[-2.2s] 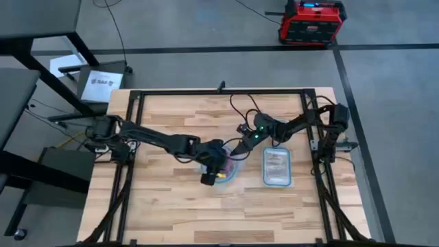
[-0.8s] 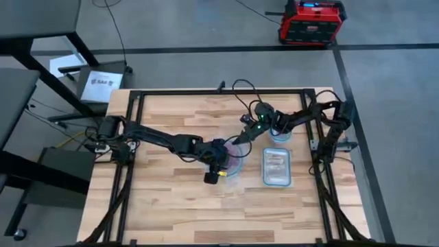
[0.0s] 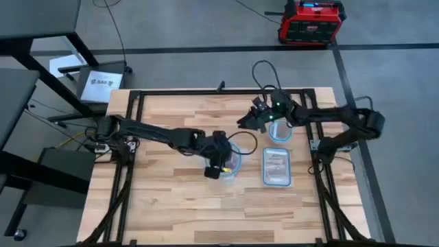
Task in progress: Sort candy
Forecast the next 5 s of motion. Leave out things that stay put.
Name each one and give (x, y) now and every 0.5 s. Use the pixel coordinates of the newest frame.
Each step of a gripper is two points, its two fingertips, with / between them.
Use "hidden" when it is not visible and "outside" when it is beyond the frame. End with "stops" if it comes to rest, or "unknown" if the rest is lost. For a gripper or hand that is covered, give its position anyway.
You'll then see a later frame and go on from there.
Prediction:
left gripper: (230, 164)/(231, 159) (219, 176)/(221, 171) (208, 189)/(210, 184) (207, 187)/(208, 181) (206, 180)/(207, 173) (198, 169)/(201, 163) (200, 163)/(202, 161) (203, 166)/(205, 164) (207, 168)/(208, 166) (206, 163)/(207, 159) (212, 168)/(213, 162)
right gripper: (237, 122)/(238, 127) (239, 146)/(240, 152) (242, 168)/(242, 176) (242, 173)/(241, 179) (240, 174)/(240, 181) (223, 152)/(223, 156) (213, 153)/(213, 155) (211, 154)/(212, 156) (211, 154)/(211, 156) (216, 155)/(217, 157) (237, 146)/(238, 148)

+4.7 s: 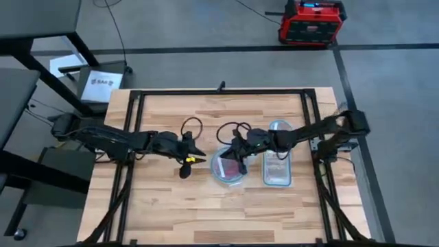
left gripper: (206, 161)/(206, 155) (216, 172)/(217, 167) (214, 165)/(215, 159) (211, 161)/(213, 156) (208, 169)/(210, 165) (206, 178)/(208, 175) (199, 189)/(201, 185) (201, 208)/(204, 202) (209, 214)/(211, 206) (213, 213)/(217, 205) (213, 209)/(217, 200)
right gripper: (219, 156)/(221, 158) (248, 139)/(248, 143) (246, 153)/(247, 156) (246, 163)/(246, 167) (245, 163)/(245, 167) (244, 163)/(244, 166) (241, 158)/(242, 161) stops

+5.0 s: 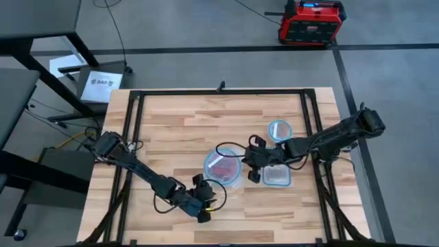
large round candy container with blue-rimmed lid: (222, 168) (222, 166) (225, 165) (226, 160) (226, 159) (226, 158) (226, 158) (226, 157) (227, 156) stops
left gripper: (213, 209)/(217, 200) (213, 202)/(217, 195) (208, 198)/(210, 191) (200, 205)/(201, 198) (201, 198)/(202, 191) (204, 188)/(205, 181) (208, 180)/(209, 173) (213, 175)/(214, 169) (219, 170)/(218, 164) (218, 165)/(218, 160) (213, 160)/(215, 154)
right gripper: (241, 160)/(241, 162) (240, 158)/(240, 160) (236, 174)/(237, 176) (230, 172)/(230, 174) (224, 169)/(225, 171) (218, 166)/(219, 168) (214, 164)/(215, 166) (213, 163)/(215, 165) (213, 162)/(214, 164) (220, 159)/(221, 161) (231, 155)/(232, 157)

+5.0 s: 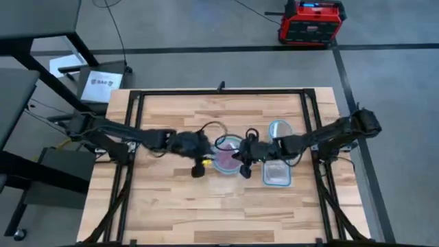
large round candy container with blue-rimmed lid: (229, 154) (230, 159) (230, 162) (228, 163) (228, 163) (228, 163) (228, 163) (228, 163) (228, 163) (227, 165) (224, 169)
left gripper: (213, 160)/(215, 154) (216, 165)/(218, 160) (216, 167)/(217, 162) (207, 158)/(207, 152) (205, 157)/(207, 152) (206, 156)/(208, 151) (207, 155)/(208, 150) (206, 154)/(208, 150) (203, 157)/(205, 153) (202, 160)/(204, 157) (198, 159)/(200, 155)
right gripper: (231, 155)/(232, 157) (234, 158)/(235, 161) (234, 161)/(235, 163) (223, 159)/(224, 161) (221, 159)/(222, 161) (223, 156)/(223, 158) (223, 154)/(223, 156) (218, 153)/(219, 155) (216, 154)/(217, 156) (215, 156)/(215, 158) (209, 159)/(210, 161)

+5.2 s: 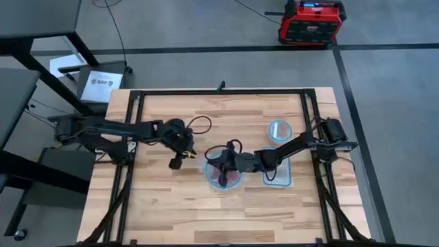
large round candy container with blue-rimmed lid: (224, 171) (223, 169) (223, 169) (223, 169) (224, 172) (217, 183) (221, 181) (224, 178) (226, 176) (228, 174) (230, 174)
left gripper: (195, 158)/(197, 154) (194, 165)/(197, 162) (193, 168)/(196, 164) (202, 170)/(204, 166) (206, 172)/(208, 168) (205, 172)/(208, 168) (204, 168)/(207, 165) (205, 169)/(206, 165) (206, 175)/(208, 170) (208, 181)/(209, 176) (211, 184)/(212, 178)
right gripper: (206, 161)/(207, 163) (206, 165)/(207, 167) (206, 165)/(207, 167) (206, 165)/(207, 167) (207, 167)/(208, 169) (205, 169)/(206, 172) (215, 167)/(216, 169) (223, 168)/(224, 171) (228, 174)/(228, 177) (233, 180)/(232, 183) (234, 179)/(233, 182)

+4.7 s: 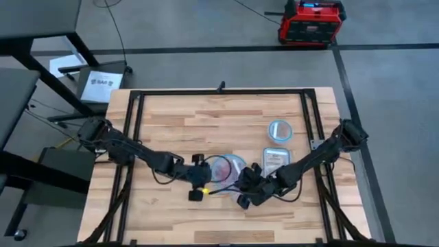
large round candy container with blue-rimmed lid: (228, 174) (230, 175) (232, 175) (233, 178) (233, 181) (233, 182) (233, 182) (233, 182) (236, 170) (241, 154) (246, 144)
left gripper: (209, 184)/(210, 178) (212, 184)/(213, 178) (215, 184)/(216, 179) (212, 182)/(212, 177) (207, 179)/(207, 174) (210, 180)/(210, 174) (213, 181)/(214, 176) (213, 183)/(214, 177) (208, 179)/(209, 174) (204, 176)/(205, 171) (201, 168)/(202, 164)
right gripper: (235, 183)/(234, 185) (233, 177)/(233, 180) (232, 171)/(232, 175) (226, 174)/(227, 177) (220, 179)/(220, 181) (218, 179)/(219, 181) (218, 179)/(219, 181) (216, 180)/(217, 182) (223, 167)/(224, 169) (232, 154)/(233, 156) (248, 148)/(249, 150)

